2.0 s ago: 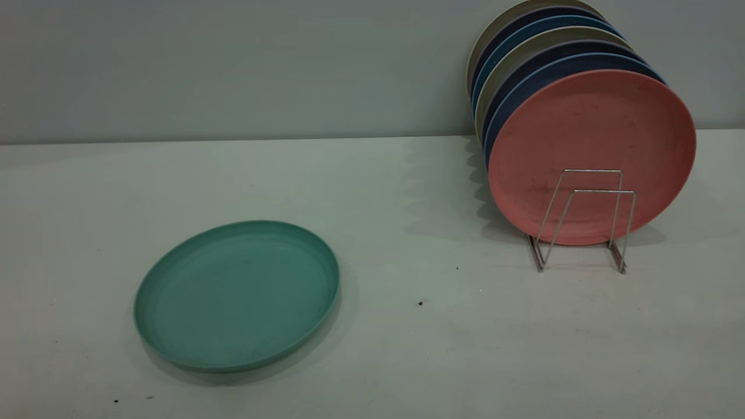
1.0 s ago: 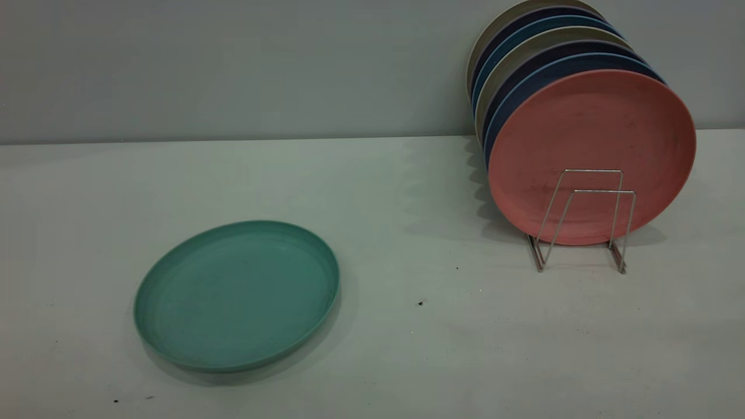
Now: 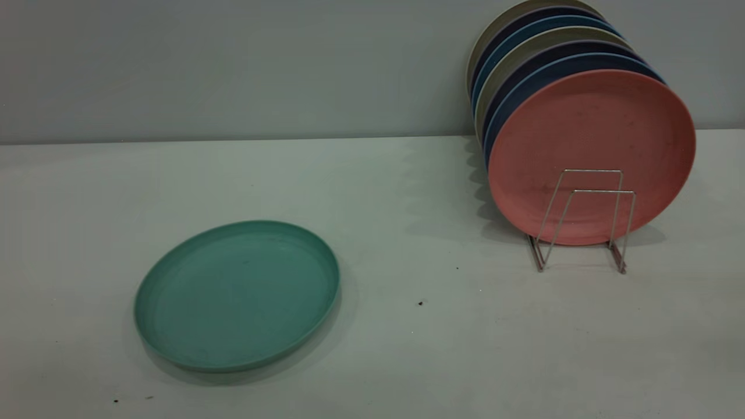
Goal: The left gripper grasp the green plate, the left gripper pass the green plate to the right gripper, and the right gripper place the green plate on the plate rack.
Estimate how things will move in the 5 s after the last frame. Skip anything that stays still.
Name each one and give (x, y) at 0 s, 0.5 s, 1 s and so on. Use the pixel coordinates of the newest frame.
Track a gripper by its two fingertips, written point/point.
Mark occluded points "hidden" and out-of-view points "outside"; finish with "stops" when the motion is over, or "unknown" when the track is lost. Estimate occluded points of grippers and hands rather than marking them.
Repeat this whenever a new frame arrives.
green plate: (237, 296) (237, 296) (237, 296) (237, 296) (237, 296) (243, 296) (266, 287) (303, 273) (326, 265) (339, 263) (344, 260)
robot's left gripper: outside outside outside/(19, 94) (34, 245)/(88, 235) (115, 295)/(156, 282) (152, 312)/(179, 300) (167, 305)/(169, 304) (212, 240)/(213, 240) (242, 248)/(243, 247) (271, 248)/(272, 248) (277, 243)/(279, 242)
robot's right gripper: outside outside (629, 42)/(671, 41) (366, 201)/(407, 193) (350, 230)/(393, 223) (349, 228)/(392, 222) (363, 215)/(407, 216) (417, 166)/(450, 188) (413, 207)/(444, 229) (415, 210)/(431, 222) (428, 223)/(436, 228)

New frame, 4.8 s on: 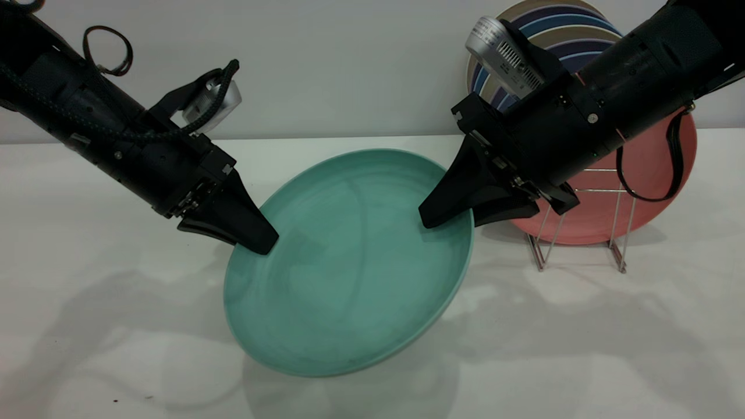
green plate: (348, 262) (337, 256) (382, 257) (442, 179) (514, 74) (561, 67) (591, 43) (610, 56) (612, 72) (622, 78) (625, 92)
robot's left gripper: (274, 247)/(275, 247) (286, 238)/(306, 222) (281, 182)/(304, 162) (238, 85)/(259, 76) (234, 82)/(254, 73) (229, 86)/(251, 79) stops
robot's right gripper: (424, 218)/(434, 224) (429, 229)/(433, 231) (461, 221)/(463, 221) (488, 106)/(489, 103) outside outside outside outside outside (671, 0)/outside (669, 12)/(671, 6)

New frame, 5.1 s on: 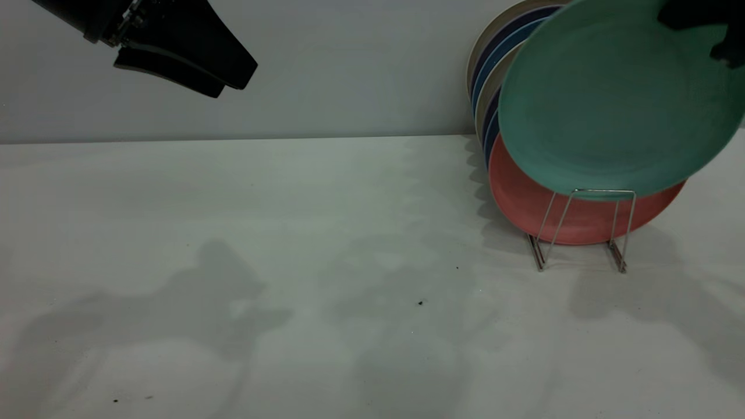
green plate: (625, 94) (626, 97) (627, 116) (618, 154) (605, 176) stops
robot's left gripper: (227, 84)/(251, 75) (227, 84)/(251, 75) (227, 85)/(251, 76) (227, 86)/(251, 76) (216, 69)/(241, 59) outside outside outside outside outside outside
robot's right gripper: (667, 21)/(669, 16) (662, 23)/(665, 17) (657, 30)/(668, 6) (636, 39)/(648, 12) outside outside outside outside outside outside outside

